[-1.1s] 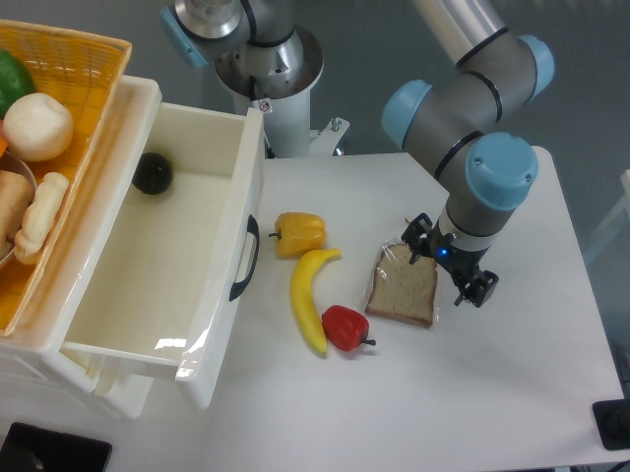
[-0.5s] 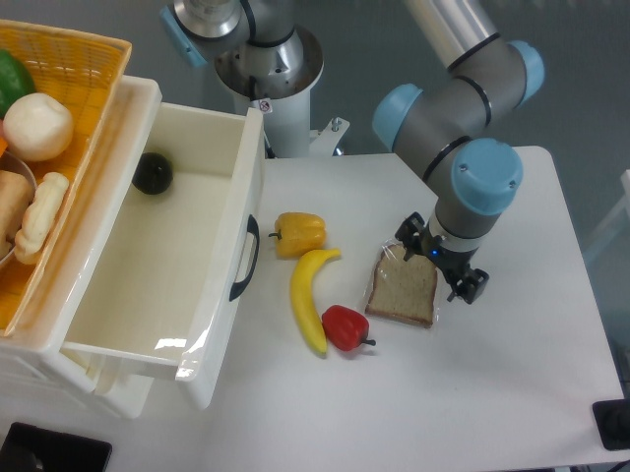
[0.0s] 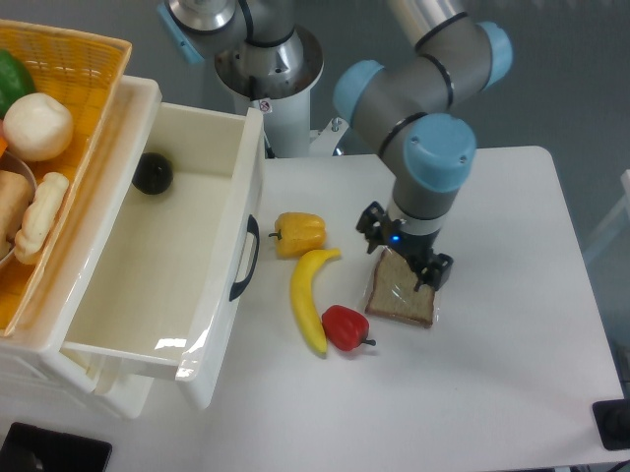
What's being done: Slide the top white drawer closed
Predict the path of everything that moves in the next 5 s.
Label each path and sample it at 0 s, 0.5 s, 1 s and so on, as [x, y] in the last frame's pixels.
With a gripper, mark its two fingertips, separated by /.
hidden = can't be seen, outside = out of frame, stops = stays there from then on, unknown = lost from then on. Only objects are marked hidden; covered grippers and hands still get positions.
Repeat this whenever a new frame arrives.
white drawer with black handle: [165, 250] [165, 250] [165, 250] [165, 250] [154, 247] [144, 245] [121, 242] [90, 239] [83, 238] stops
black ball: [153, 173] [153, 173] [153, 173] [153, 173] [144, 172] [135, 171] hidden hidden hidden hidden hidden
gripper: [417, 284]/[374, 249] [340, 289]/[327, 282] [281, 275]/[281, 275] [274, 265]/[274, 265] [264, 261]/[264, 261] [247, 256]/[247, 256] [216, 248]/[216, 248] [176, 246]/[176, 246] [178, 252]/[169, 244] [313, 287]/[259, 255] [444, 296]/[390, 272]

